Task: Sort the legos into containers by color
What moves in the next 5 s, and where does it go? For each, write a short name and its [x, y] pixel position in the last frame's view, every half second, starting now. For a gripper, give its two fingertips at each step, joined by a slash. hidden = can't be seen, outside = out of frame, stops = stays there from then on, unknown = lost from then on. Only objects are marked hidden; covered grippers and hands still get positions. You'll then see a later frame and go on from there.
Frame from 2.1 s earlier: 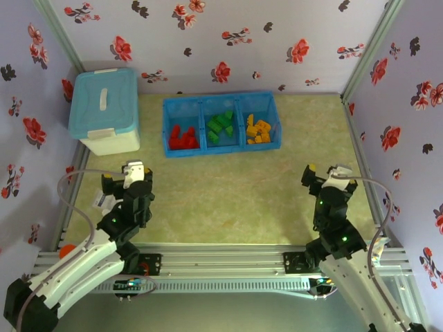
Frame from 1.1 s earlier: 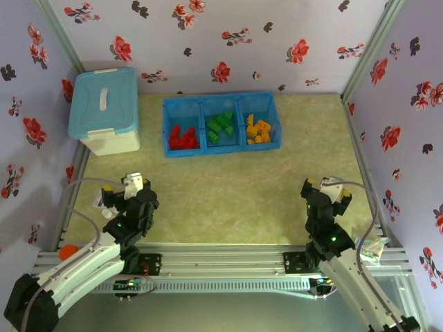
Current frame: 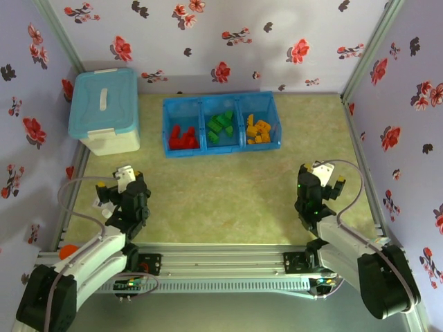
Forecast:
robot's left gripper: [102, 182]/[129, 173] [101, 180]/[127, 170] [99, 180]/[124, 168] [102, 177]/[127, 166] [104, 173]/[129, 162] [107, 169]/[132, 160] [105, 168]/[131, 158] [117, 162]/[142, 158] [120, 158]/[145, 155] [115, 155]/[139, 151] [115, 156]/[139, 151]
robot's right gripper: [314, 166]/[339, 176] [312, 161]/[336, 172] [315, 159]/[338, 171] [314, 158]/[338, 170] [324, 160]/[346, 175] [310, 156]/[334, 167] [301, 155]/[326, 162] [303, 156]/[328, 162] [306, 149]/[329, 157] stops

